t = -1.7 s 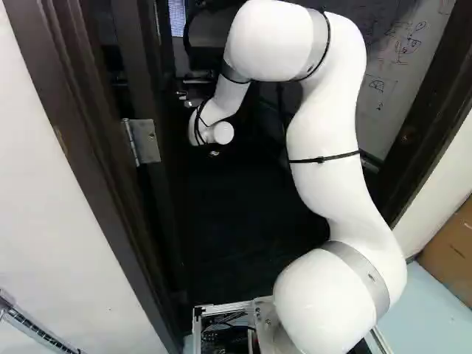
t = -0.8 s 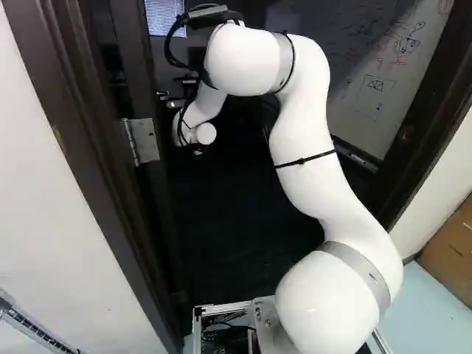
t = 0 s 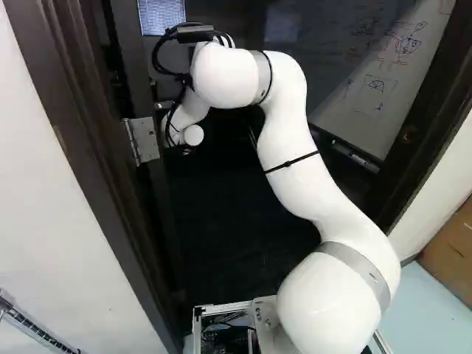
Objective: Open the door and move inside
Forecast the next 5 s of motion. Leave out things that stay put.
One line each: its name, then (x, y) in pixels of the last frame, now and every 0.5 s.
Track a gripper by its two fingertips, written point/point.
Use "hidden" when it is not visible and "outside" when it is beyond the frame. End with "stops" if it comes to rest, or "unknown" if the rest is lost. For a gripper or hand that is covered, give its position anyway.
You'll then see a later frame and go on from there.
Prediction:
robot's right gripper: (154, 127)/(179, 122) (155, 127)/(180, 122) (164, 127)/(189, 123) (174, 128)/(198, 123) (183, 128)/(208, 124) (193, 128)/(218, 125) (203, 129)/(228, 126) (213, 129)/(238, 127) (223, 130)/(248, 128) (233, 130)/(258, 129) (241, 131)/(266, 130)

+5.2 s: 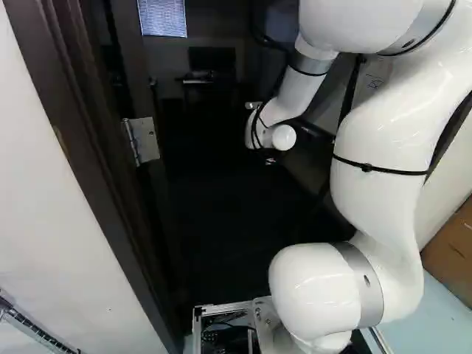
dark wooden door: (150, 136) (150, 136) (150, 136) (150, 136) (140, 139) (119, 147) (103, 156) (91, 163) (79, 169) (64, 180) (55, 189)

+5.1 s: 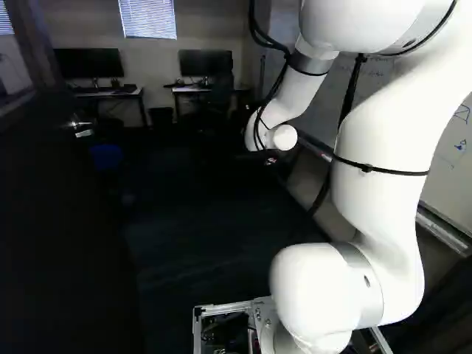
dark wooden door: (54, 190) (48, 206) (42, 233) (40, 254) hidden hidden hidden hidden hidden hidden hidden

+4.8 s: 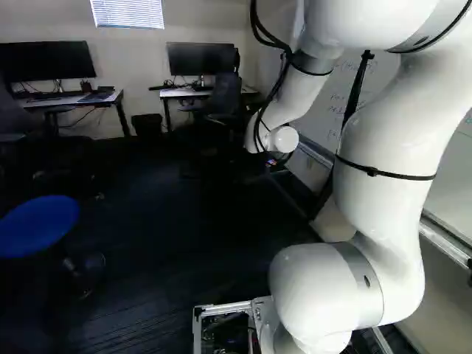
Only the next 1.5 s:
robot's right gripper: (237, 135)/(263, 131) (238, 137)/(265, 134) (240, 144)/(268, 142) (242, 153)/(272, 151)

